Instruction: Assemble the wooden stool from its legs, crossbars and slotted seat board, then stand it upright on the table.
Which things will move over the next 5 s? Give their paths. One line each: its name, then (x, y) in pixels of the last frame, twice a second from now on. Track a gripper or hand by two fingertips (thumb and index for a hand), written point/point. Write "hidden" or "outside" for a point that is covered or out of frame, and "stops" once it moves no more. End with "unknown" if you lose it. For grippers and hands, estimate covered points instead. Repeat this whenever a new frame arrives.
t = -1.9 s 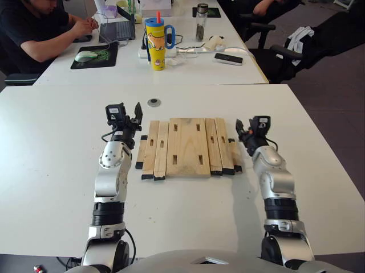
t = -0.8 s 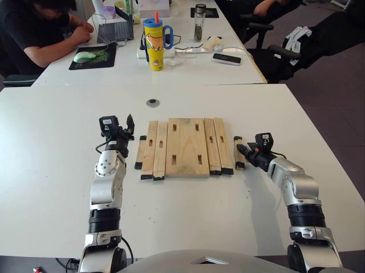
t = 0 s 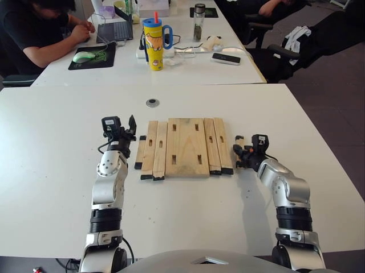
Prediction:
short wooden crossbar: (240, 152) (245, 151) (213, 128) (194, 116) (192, 119) (190, 121) (180, 122) (153, 128) (145, 133) (147, 135) (150, 134)
left gripper: (115, 117)/(132, 114) (114, 117)/(131, 114) (149, 101)/(161, 98) (174, 94)/(182, 92) (180, 99)/(186, 100) (179, 101)/(185, 103) (168, 103)/(173, 105) (137, 112)/(142, 113) (128, 119)/(133, 120) (132, 120)/(137, 121) (139, 119)/(143, 120)
right gripper: (233, 146)/(245, 146) (240, 146)/(249, 145) (208, 126)/(217, 122) (186, 115)/(195, 109) (182, 118)/(191, 111) (182, 120)/(191, 114) (186, 123)/(194, 116) (198, 124)/(207, 118) (202, 124)/(211, 118) (198, 124)/(207, 119) (195, 129)/(205, 123)

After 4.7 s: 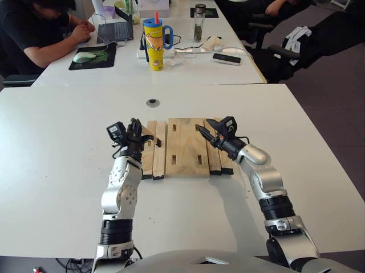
short wooden crossbar: (148, 134) (151, 134) (149, 134) (141, 134) (140, 134) (140, 134) (141, 134) (141, 133) (139, 133) (140, 133) (144, 122)
short wooden crossbar: (140, 152) (134, 153) (128, 153) (123, 153) (121, 154) stops
long wooden leg: (160, 150) (155, 150) (150, 151) (145, 151) (144, 151) (144, 151) (144, 151) (144, 151) (144, 151) (145, 151) (151, 140)
long wooden leg: (149, 150) (144, 150) (138, 150) (132, 150) stops
left gripper: (133, 118)/(138, 119) (142, 119)/(147, 120) (144, 118)/(151, 119) (135, 116)/(146, 117) (122, 56)/(129, 55) (127, 66)/(132, 65) (119, 85)/(124, 84) (114, 88)/(125, 88) (128, 117)/(146, 118) (130, 122)/(146, 122) (139, 110)/(144, 110)
right gripper: (197, 125)/(206, 119) (195, 131)/(204, 125) (193, 135)/(202, 129) (192, 136)/(201, 130) (193, 138)/(201, 133) (192, 136)/(201, 131) (192, 135)/(201, 129) (192, 136)/(201, 130) (192, 138)/(201, 133) (191, 138)/(199, 133) (196, 132)/(203, 128)

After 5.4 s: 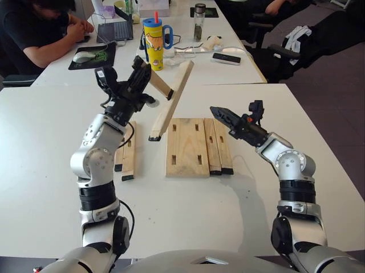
slotted wooden seat board: (188, 147) (188, 147) (188, 147) (188, 147) (188, 147) (188, 147) (188, 147) (186, 140) (181, 135) stops
short wooden crossbar: (155, 78) (177, 96) (179, 98) (181, 101) (187, 114) (240, 93) (259, 78) (248, 85) (218, 88) (200, 105) (187, 117)
long wooden leg: (172, 101) (198, 118) (201, 121) (204, 123) (210, 134) (264, 111) (281, 97) (270, 103) (242, 102) (225, 114) (214, 123)
left gripper: (143, 64)/(150, 64) (165, 78)/(172, 79) (167, 81)/(174, 81) (169, 83)/(176, 84) (146, 77)/(154, 75) (170, 124)/(180, 135) (198, 168)/(197, 189) (196, 151)/(197, 169) (181, 146)/(185, 163) (181, 149)/(185, 165) (180, 151)/(186, 166)
right gripper: (210, 107)/(214, 110) (219, 93)/(215, 107) (219, 94)/(214, 104) (218, 95)/(213, 100) (222, 105)/(218, 109) (279, 87)/(277, 91) (297, 73)/(294, 77) (285, 79)/(282, 82) (250, 82)/(249, 80) (228, 99)/(229, 93) (218, 113)/(219, 104)
human hand on the left: (81, 23)/(84, 27) (84, 24)/(88, 27) (83, 24)/(87, 27) (83, 24)/(86, 27) (85, 28)/(89, 32) (86, 29)/(90, 33) (86, 29)/(90, 33) (86, 29)/(90, 33) (83, 30)/(86, 34) stops

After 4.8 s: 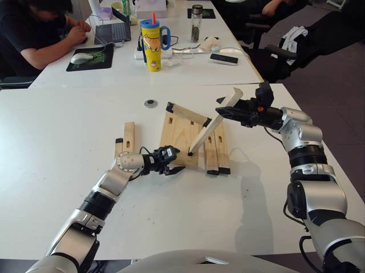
slotted wooden seat board: (180, 138) (180, 138) (180, 138) (180, 138) (180, 138) (180, 138) (171, 140) (163, 142) (160, 143) stops
short wooden crossbar: (189, 115) (185, 119) (181, 124) (177, 127) (177, 127) (177, 127) (167, 130) (157, 134) stops
long wooden leg: (215, 122) (211, 124) (208, 126) (205, 127) (204, 127) (204, 126) (195, 129) (185, 132) stops
long wooden leg: (210, 146) (210, 147) (210, 147) (210, 148) (210, 148) (210, 148) (210, 148) (210, 148) (210, 148) (205, 147) (214, 120)
left gripper: (180, 151)/(185, 167) (180, 150)/(187, 165) (179, 150)/(188, 164) (179, 149)/(189, 162) (179, 148)/(190, 161) (179, 147)/(190, 160) (171, 151)/(182, 164) (163, 154)/(174, 168) (158, 155)/(170, 168) (164, 149)/(177, 162) (173, 154)/(185, 168)
right gripper: (216, 109)/(216, 100) (223, 118)/(224, 109) (229, 126)/(232, 117) (238, 123)/(241, 115) (251, 74)/(256, 68) (264, 24)/(270, 22) (241, 75)/(248, 74) (217, 127)/(226, 126) (205, 150)/(217, 149) (202, 155)/(213, 153) (212, 129)/(223, 129)
human hand on the left: (83, 29)/(86, 33) (84, 32)/(88, 37) (85, 36)/(89, 40) (86, 39)/(90, 43) (87, 38)/(91, 43) (88, 38)/(92, 43) (87, 37)/(90, 42) (85, 37)/(89, 41) (86, 36)/(89, 40) (87, 35)/(90, 39) (86, 32)/(89, 36)
human hand on the right: (86, 24)/(90, 29) (87, 27)/(91, 32) (87, 30)/(91, 35) (88, 32)/(91, 37) (89, 32)/(92, 37) (90, 32)/(94, 36) (88, 31)/(92, 36) (87, 31)/(91, 35) (88, 30)/(92, 35) (90, 30)/(94, 35) (88, 26)/(92, 31)

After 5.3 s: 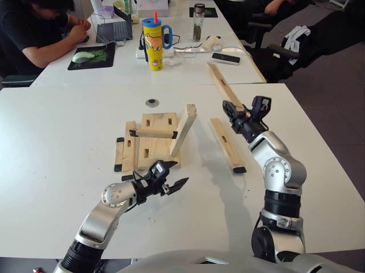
slotted wooden seat board: (160, 140) (160, 140) (160, 140) (160, 140) (160, 140) (160, 140) (160, 140) (161, 140) (170, 135) (172, 134) (175, 132)
short wooden crossbar: (154, 134) (154, 134) (154, 134) (154, 134) (154, 134) (154, 134) (154, 134) (157, 132) (175, 124) (179, 122) (184, 121)
long wooden leg: (184, 131) (184, 131) (184, 131) (184, 131) (184, 131) (184, 131) (184, 131) (187, 128) (202, 115) (204, 113) (208, 110)
long wooden leg: (227, 93) (204, 35) (169, 130) (171, 133) (173, 134) (154, 135) (99, 115) (93, 113) (117, 119) (128, 117) (146, 126)
left gripper: (177, 163)/(189, 177) (175, 149)/(185, 163) (155, 129)/(167, 129) (155, 122)/(163, 121) (155, 120)/(163, 119) (136, 121)/(143, 121) (86, 103)/(92, 104) (84, 102)/(91, 104) (108, 107)/(116, 112) (121, 104)/(130, 111) (140, 114)/(148, 123)
right gripper: (224, 101)/(236, 102) (228, 76)/(238, 77) (201, 154)/(209, 155) (202, 156)/(209, 157) (202, 158)/(209, 158) (205, 179)/(205, 173) (184, 164)/(196, 157) (173, 147)/(190, 141) (186, 134)/(202, 126) (186, 150)/(198, 143) (177, 145)/(182, 143)

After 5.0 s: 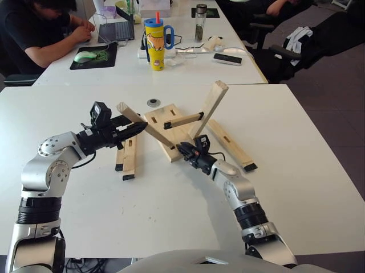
slotted wooden seat board: (175, 132) (176, 131) (178, 130) (183, 132) (185, 132) (185, 132) (186, 133) (188, 133) (190, 131) (190, 128) (189, 124)
short wooden crossbar: (184, 121) (184, 119) (186, 119) (189, 122) (191, 122) (192, 122) (192, 124) (191, 126) (191, 124) (186, 118) (177, 111)
long wooden leg: (208, 110) (209, 110) (212, 111) (214, 115) (217, 114) (218, 116) (220, 119) (219, 122) (219, 122) (212, 119) (201, 114)
long wooden leg: (146, 126) (155, 121) (161, 121) (165, 124) (168, 122) (168, 123) (166, 122) (164, 120) (164, 117) (161, 110) (156, 100)
left gripper: (140, 114)/(148, 123) (151, 107)/(158, 120) (159, 108)/(166, 121) (164, 111)/(171, 123) (166, 110)/(173, 122) (166, 110)/(174, 123) (163, 110)/(171, 123) (151, 111)/(160, 122) (131, 117)/(142, 119) (134, 117)/(144, 115) (154, 112)/(160, 111)
right gripper: (177, 145)/(182, 143) (179, 140)/(184, 138) (179, 141)/(184, 139) (176, 132)/(180, 131) (171, 98)/(174, 98) (179, 116)/(182, 115) (191, 132)/(194, 131) (188, 148)/(191, 147) (188, 151)/(191, 150) (192, 144)/(195, 144) (200, 131)/(203, 131)
human hand on the left: (88, 30)/(91, 34) (89, 32)/(92, 36) (91, 35)/(95, 39) (91, 38)/(95, 43) (88, 38)/(92, 43) (89, 39)/(93, 44) (86, 37)/(90, 42) (81, 35)/(85, 40) (80, 33)/(84, 38) (81, 32)/(84, 37) (83, 31)/(86, 36)
human hand on the right: (90, 24)/(94, 28) (90, 22)/(94, 27) (92, 23)/(96, 28) (98, 29)/(103, 34) (98, 28)/(102, 33) (97, 29)/(102, 34) (94, 26)/(99, 31) (89, 24)/(93, 29) (87, 22)/(92, 27) stops

